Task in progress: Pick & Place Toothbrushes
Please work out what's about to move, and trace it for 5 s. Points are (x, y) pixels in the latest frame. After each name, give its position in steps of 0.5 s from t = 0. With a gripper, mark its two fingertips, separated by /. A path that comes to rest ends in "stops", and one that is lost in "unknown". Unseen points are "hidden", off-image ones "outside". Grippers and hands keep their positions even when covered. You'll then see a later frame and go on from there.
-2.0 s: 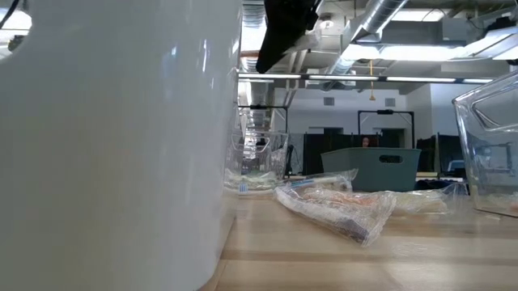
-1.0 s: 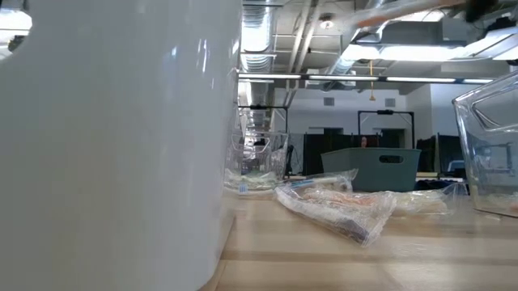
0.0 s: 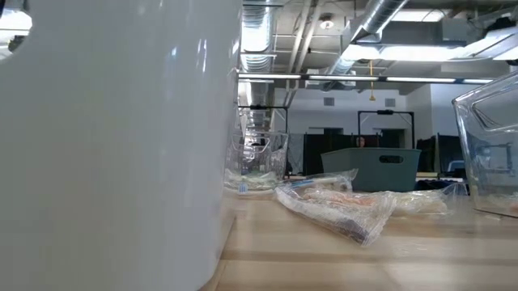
wrapped orange toothbrush with yellow bristles: (376, 197) (376, 197) (376, 197) (376, 197) (376, 197) (376, 197) (376, 197) (376, 197) (376, 197) (376, 197) (387, 199)
clear plastic bin: (494, 145) (491, 146) (484, 147) (482, 147) stops
robot's left gripper: outside outside outside outside outside outside outside (186, 22)/outside (183, 34)/(161, 7) stops
robot's right gripper: outside outside outside outside outside/(513, 44) (399, 5)/(404, 27) (348, 23)/(353, 40) (333, 110)/(341, 118) (313, 148)/(322, 154) (316, 167)/(326, 172) (338, 204)/(347, 204)

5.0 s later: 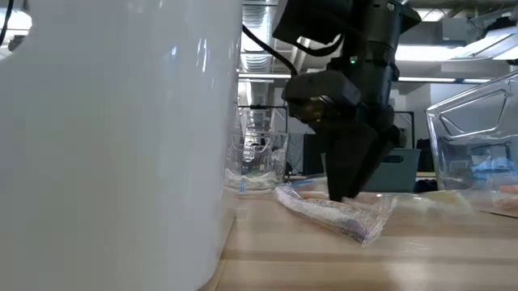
wrapped orange toothbrush: (376, 201) (376, 202) (375, 200) (332, 111) (327, 40) hidden (510, 57) hidden hidden hidden hidden
wrapped orange toothbrush with yellow bristles: (387, 199) (392, 199) (387, 193) (352, 180) (350, 192) stops
robot's left gripper: (184, 32)/(162, 5) (185, 31)/(162, 4) (185, 31)/(163, 4) (183, 38)/(161, 13) (184, 37)/(161, 11) (185, 36)/(163, 10) (188, 29)/(167, 1) (189, 28)/(167, 1) stops
robot's right gripper: (338, 204)/(347, 204) (344, 204)/(352, 203) (352, 217)/(352, 217) (316, 116)/(316, 116) (341, 44)/(341, 44) outside outside outside outside outside outside

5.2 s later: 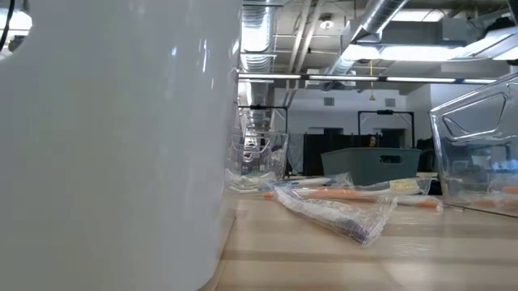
robot's left gripper: (190, 25)/outside (190, 25)/outside (189, 30)/(167, 3) (195, 33)/(178, 10) (227, 49)/(225, 37) (257, 69)/(260, 61) (262, 62)/(265, 53) (271, 71)/(272, 62) (266, 53)/(264, 40) (218, 51)/(207, 37) (223, 48)/(223, 48)
robot's right gripper: outside outside outside (307, 12)/(304, 20) (305, 88)/(304, 91) (312, 112)/(311, 113) (301, 106)/(301, 107) (301, 107)/(301, 108) (287, 76)/(290, 84) (297, 29)/(299, 43) (312, 60)/(312, 61)

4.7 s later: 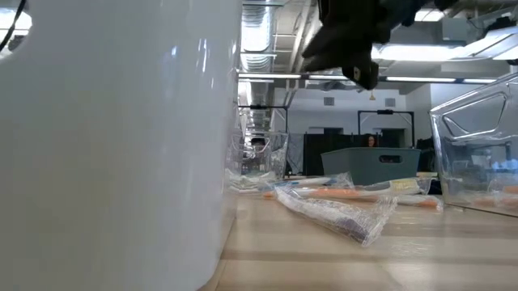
wrapped purple toothbrush: (332, 213) (332, 213) (332, 213) (332, 213) (323, 216) (372, 211) (382, 210) (382, 210) (382, 210) (376, 194) (359, 155)
robot's left gripper: (215, 42)/(213, 41) (223, 46)/(223, 46) (212, 34)/(212, 34) (212, 34)/(212, 33) (212, 33)/(212, 33) (209, 37)/(209, 37) (209, 36)/(209, 36) (200, 51)/(200, 51) (200, 48)/(200, 48) (203, 45)/(202, 45) (203, 44)/(203, 44)
robot's right gripper: (304, 55)/(306, 66) (293, 89)/(293, 90) (292, 123)/(292, 123) (283, 166)/(283, 166) (278, 210)/(278, 210) (320, 199)/(320, 199) (300, 136)/(300, 136) (357, 131)/(360, 134) (364, 199)/(380, 199) (366, 226)/(382, 222) (366, 224)/(367, 223)

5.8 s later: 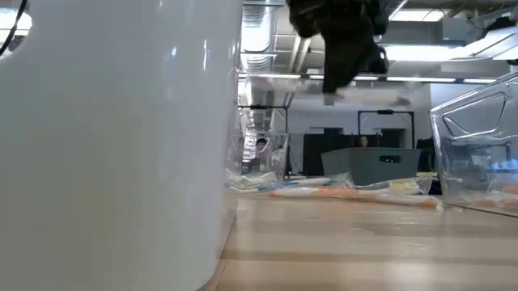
wrapped purple toothbrush: (333, 91) (338, 55) (342, 70) (348, 90) (358, 115) (361, 129) (364, 142) (369, 152) hidden hidden hidden
robot's left gripper: (203, 45)/(203, 44) (203, 45)/(203, 44) (203, 45)/(203, 45) (200, 59)/(200, 59) (223, 54)/(223, 54) (235, 54)/(235, 54) stops
robot's right gripper: (331, 103)/(332, 103) (335, 60)/(335, 61) (340, 72)/(341, 73) (347, 91)/(347, 91) (357, 115)/(357, 115) (366, 132)/(366, 132) (366, 143)/(366, 143) (369, 152)/(369, 152) (370, 171)/(370, 171) (366, 173)/(369, 173) (364, 173)/(370, 173)

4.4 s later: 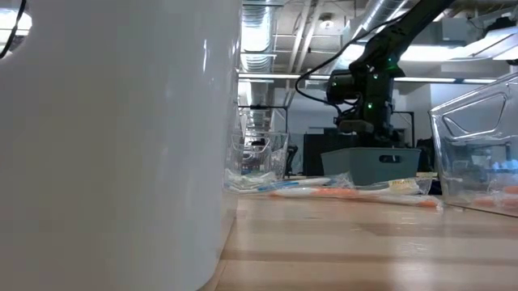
robot's left gripper: (235, 53)/(235, 53) (235, 53)/(235, 53) (235, 55)/(235, 54) (235, 56)/(235, 56) (235, 56)/(235, 56) (236, 42)/(236, 42) outside outside (285, 8)/(285, 8) (308, 76)/(308, 76) (291, 89)/(291, 89)
robot's right gripper: (367, 173)/(369, 173) (365, 173)/(370, 173) (356, 167)/(367, 167) (339, 137)/(349, 140) (321, 92)/(329, 98) (289, 57)/(299, 70) outside outside outside outside outside

